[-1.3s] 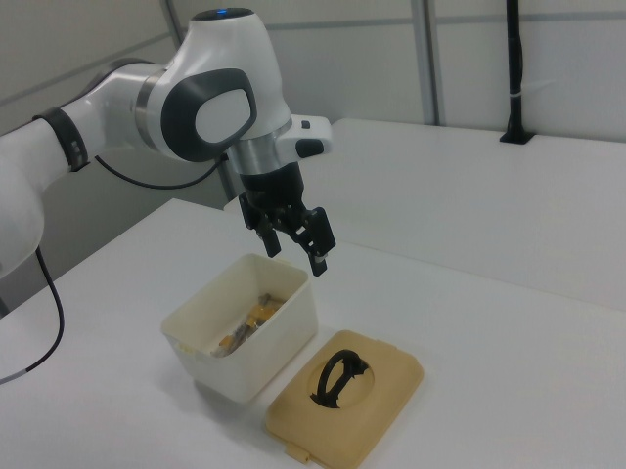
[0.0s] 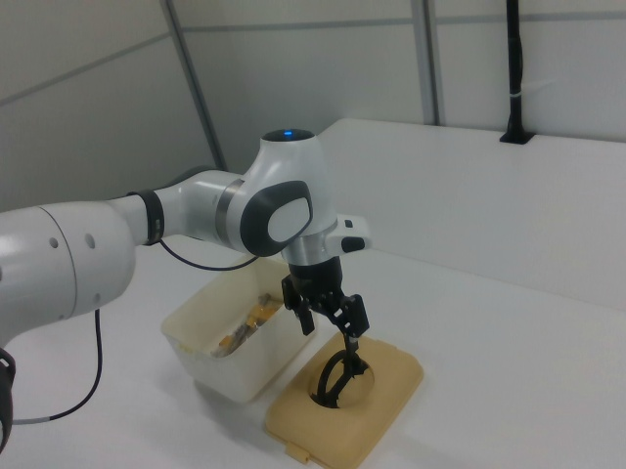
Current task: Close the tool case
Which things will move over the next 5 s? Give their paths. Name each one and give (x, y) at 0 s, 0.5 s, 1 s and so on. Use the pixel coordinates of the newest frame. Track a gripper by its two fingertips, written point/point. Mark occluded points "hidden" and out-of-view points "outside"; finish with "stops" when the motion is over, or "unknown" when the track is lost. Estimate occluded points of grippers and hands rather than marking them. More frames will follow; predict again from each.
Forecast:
tan lid with black handle: (344, 400) (344, 400) (344, 400) (347, 395) (352, 384) (340, 355) (315, 331) (277, 317) (239, 303) stops
gripper: (352, 350)/(312, 334) (354, 370)/(314, 353) (346, 372)/(319, 361) (336, 372)/(331, 370) (344, 361)/(340, 359) (334, 324)/(330, 322) (309, 297)/(305, 295) (268, 283)/(264, 281) (229, 277)/(225, 275) (228, 277)/(224, 275) (222, 277)/(219, 275)

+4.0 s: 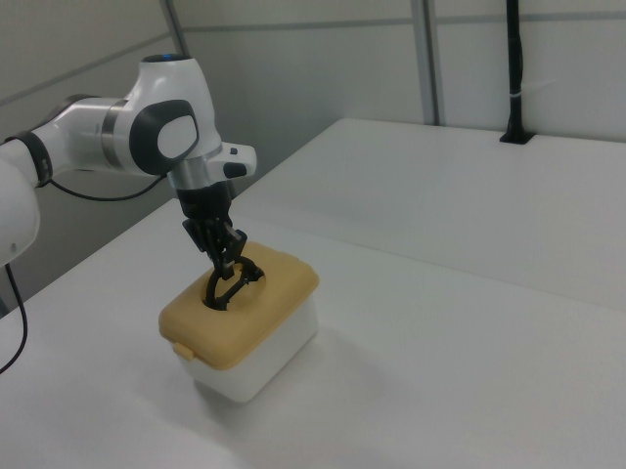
gripper: (229, 277)/(225, 275) (228, 277)/(224, 275) (222, 277)/(219, 275) (225, 275)/(220, 272) (238, 274)/(215, 264) (235, 266)/(203, 255) (269, 277)/(235, 264) (319, 293)/(283, 276) (344, 304)/(306, 285) (350, 308)/(311, 288) (352, 309)/(313, 289)

